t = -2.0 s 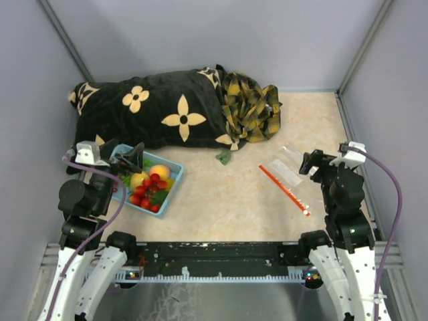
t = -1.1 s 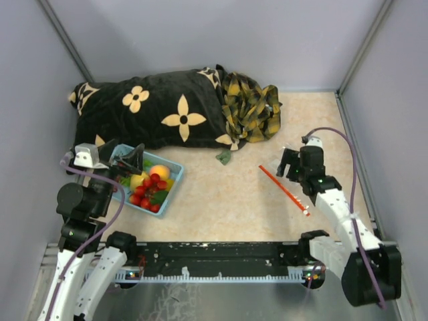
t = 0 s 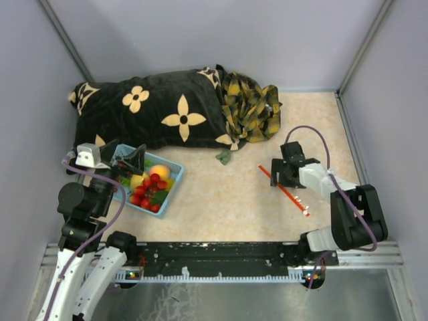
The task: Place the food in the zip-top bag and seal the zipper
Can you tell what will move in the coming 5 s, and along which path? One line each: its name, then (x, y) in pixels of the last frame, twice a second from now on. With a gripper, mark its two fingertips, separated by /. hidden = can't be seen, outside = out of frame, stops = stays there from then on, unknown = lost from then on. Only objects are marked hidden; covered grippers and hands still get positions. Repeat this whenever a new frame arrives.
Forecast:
clear zip-top bag with orange zipper: (297, 179) (297, 179) (297, 179) (299, 188) (297, 204) (295, 203) (292, 203) (286, 196) (264, 180) (247, 174) (239, 172)
robot's left gripper: (119, 140)/(144, 144) (120, 140)/(145, 144) (120, 140)/(145, 144) (127, 140)/(151, 147) (133, 141)/(156, 148) (134, 141)/(156, 150) (134, 141)/(157, 150) (150, 143)/(169, 152) (180, 155)/(192, 160) (207, 171)/(217, 174) (216, 172)/(226, 174)
robot's right gripper: (275, 185)/(293, 186) (275, 184)/(292, 185) (276, 184)/(286, 184) (283, 181)/(283, 181) (276, 185)/(293, 188) (276, 191)/(291, 194) (280, 188)/(284, 189) (271, 183)/(271, 183) (250, 173)/(250, 173) (236, 168)/(236, 168) (228, 171)/(228, 171)

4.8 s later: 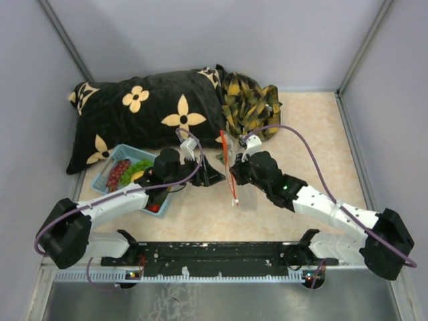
clear zip-top bag with orange zipper: (239, 171) (237, 173) (235, 174) (233, 172) (230, 167) (230, 166) (230, 166) (227, 162) (222, 148) (223, 155) (223, 156)
robot's left gripper: (215, 175)/(225, 177) (217, 172)/(224, 173) (220, 168)/(222, 168) (222, 168)/(222, 168) (222, 163)/(222, 163) (220, 163)/(220, 163) (219, 163)/(219, 163) (217, 161)/(217, 161) (205, 148)/(205, 148) (198, 155)/(198, 155) (205, 164)/(210, 165)
robot's right gripper: (230, 169)/(230, 169) (226, 172)/(226, 172) (226, 172)/(226, 172) (225, 174)/(230, 172) (220, 174)/(228, 171) (234, 169)/(241, 167) (227, 168)/(234, 166) (230, 162)/(231, 162) (240, 145)/(240, 145) (250, 154)/(251, 154) (235, 153)/(235, 153)

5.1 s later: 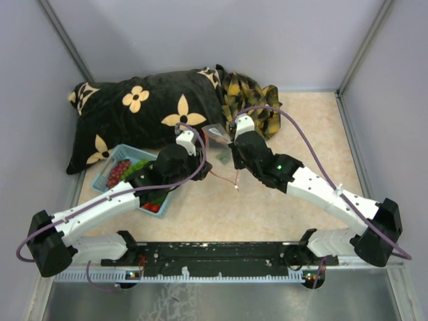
red cherry bunch with green leaf: (149, 193) (149, 193) (149, 193) (149, 193) (149, 193) (149, 193) (149, 193) (149, 193) (149, 193) (155, 184) (170, 164)
robot's left gripper: (205, 164)/(211, 165) (203, 158)/(211, 159) (202, 159)/(202, 159) (200, 161)/(200, 161) (201, 162)/(201, 162) (199, 152)/(209, 153) (157, 166)/(176, 163) (137, 194)/(156, 187) (142, 198)/(154, 194) (150, 190)/(150, 190) (156, 165)/(156, 165)
robot's right gripper: (234, 153)/(234, 152) (228, 160)/(228, 160) (244, 154)/(244, 154) (254, 151)/(254, 151) (250, 152)/(250, 152) (236, 152)/(236, 152) (237, 151)/(237, 151) (237, 157)/(238, 157) stops

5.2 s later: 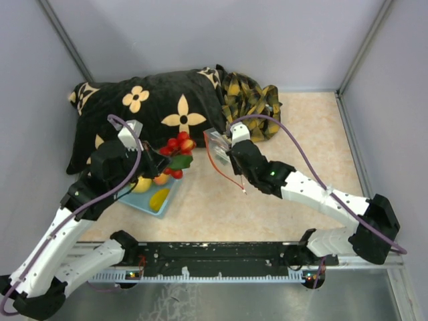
red cherry bunch with green leaf: (177, 154) (200, 160) (208, 155) (208, 161) (208, 169) (208, 170) (208, 171) (208, 165) (211, 167) stops
robot's left gripper: (171, 159)/(171, 159) (198, 163)/(198, 163) (196, 158)/(196, 158) (199, 165)/(199, 165) (200, 172)/(200, 172) (204, 175)/(204, 175) (203, 172)/(203, 172) (202, 159)/(202, 159) (209, 164)/(209, 164) (207, 163)/(207, 163) (211, 164)/(211, 164)
robot's right gripper: (235, 158)/(235, 158) (232, 160)/(232, 160) (230, 163)/(230, 163) (227, 160)/(227, 160) (225, 158)/(226, 158) (226, 159)/(226, 159) (222, 162)/(222, 162) (216, 165)/(217, 164) (215, 159)/(216, 159) (213, 164)/(213, 164) (214, 165)/(214, 165)

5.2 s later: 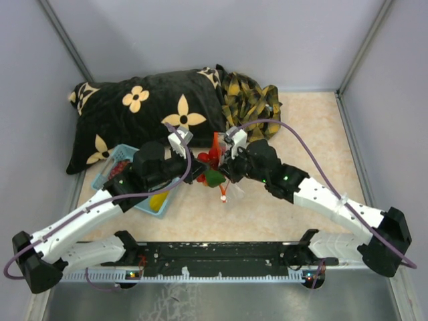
clear zip-top bag with orange zipper: (228, 168) (229, 171) (233, 171) (241, 176) (250, 187) (255, 189) (255, 189) (255, 189) (255, 188) (255, 185) (249, 173)
red cherry bunch with green leaf: (212, 168) (214, 169) (217, 170) (220, 174) (224, 176) (213, 175) (161, 168) (151, 188) (152, 191) stops
robot's left gripper: (209, 166)/(209, 166) (212, 168)/(212, 168) (213, 169)/(213, 169) (218, 173)/(218, 173) (222, 175)/(222, 175) (207, 172)/(207, 172) (155, 167)/(155, 167) (146, 188)/(148, 187) (141, 190)/(156, 185) (144, 170)/(163, 166) (176, 163)/(193, 163)
robot's right gripper: (218, 168)/(218, 168) (220, 170)/(221, 170) (225, 170)/(225, 169) (226, 171)/(234, 167) (231, 165)/(245, 160) (242, 161)/(258, 158) (240, 170)/(255, 167) (236, 175)/(252, 172) (235, 173)/(250, 171) (242, 171)/(245, 170) (242, 166)/(243, 166)

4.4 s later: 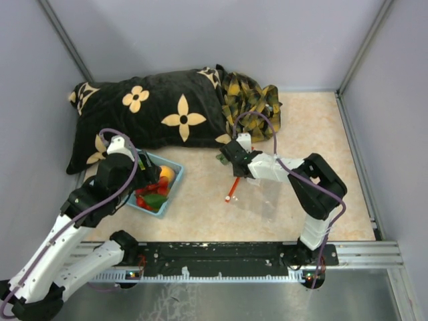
clear zip-top bag with orange zipper: (256, 187) (250, 175) (242, 168) (235, 170) (233, 172) (232, 174) (228, 169) (221, 159) (221, 158) (225, 162) (233, 162)
robot's left gripper: (141, 173)/(160, 169) (171, 163)/(189, 162) (198, 171)/(212, 169) (207, 168)/(218, 166) (217, 165)/(217, 165) (220, 164)/(220, 164) (213, 163)/(213, 163) (200, 149)/(200, 149) (194, 160)/(194, 160) (187, 158)/(200, 158) (160, 151)/(179, 147)
robot's right gripper: (241, 171)/(246, 170) (244, 168)/(244, 168) (230, 159)/(230, 159) (221, 163)/(222, 163) (220, 166)/(220, 166) (223, 166)/(229, 164) (233, 168)/(233, 168) (235, 148)/(235, 148) (238, 154)/(238, 154) stops

